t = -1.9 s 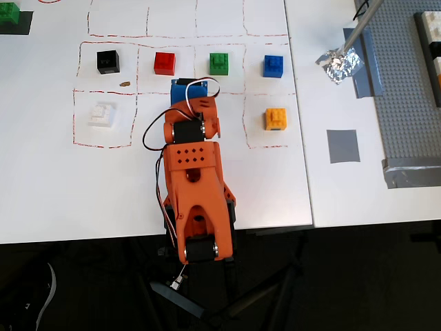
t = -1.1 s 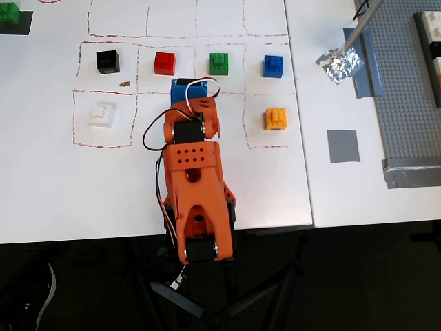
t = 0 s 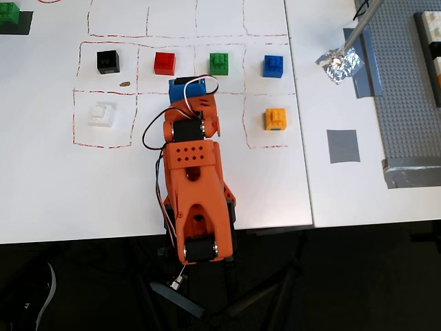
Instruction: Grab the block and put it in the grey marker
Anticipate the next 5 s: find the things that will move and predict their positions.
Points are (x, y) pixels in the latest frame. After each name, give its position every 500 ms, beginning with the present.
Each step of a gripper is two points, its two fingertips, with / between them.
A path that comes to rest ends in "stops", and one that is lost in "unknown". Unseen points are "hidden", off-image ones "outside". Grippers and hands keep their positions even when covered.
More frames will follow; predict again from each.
black block: (108, 62) (108, 62) (108, 62) (108, 62) (108, 62) (108, 62) (109, 62) (110, 62) (111, 61) (131, 59) (175, 59)
gripper: (184, 85)/(184, 85) (140, 61)/(140, 61) (103, 57)/(103, 57) (110, 69)/(111, 55) (109, 68)/(108, 40) (112, 71)/(109, 44) (112, 70)/(109, 44) (113, 71)/(111, 60) (113, 71)/(112, 64) (121, 68)/(125, 62) (174, 55)/(182, 52)

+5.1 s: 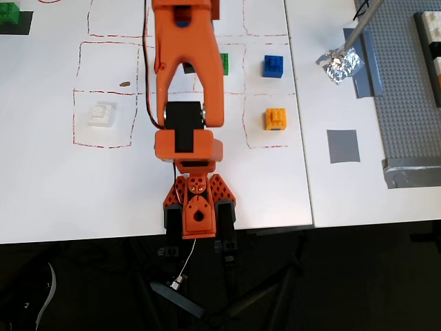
black block: (193, 61) (285, 95) (341, 123) (343, 139) (344, 146) stops
gripper: (194, 58)/(202, 56) (283, 95)/(292, 95) (343, 124)/(351, 125) (356, 144)/(364, 144) (346, 148)/(357, 149) (346, 146)/(385, 151) (378, 130)/(395, 127) (311, 93)/(311, 93) (232, 54)/(232, 54) (186, 78)/(186, 78) (188, 88)/(188, 88)

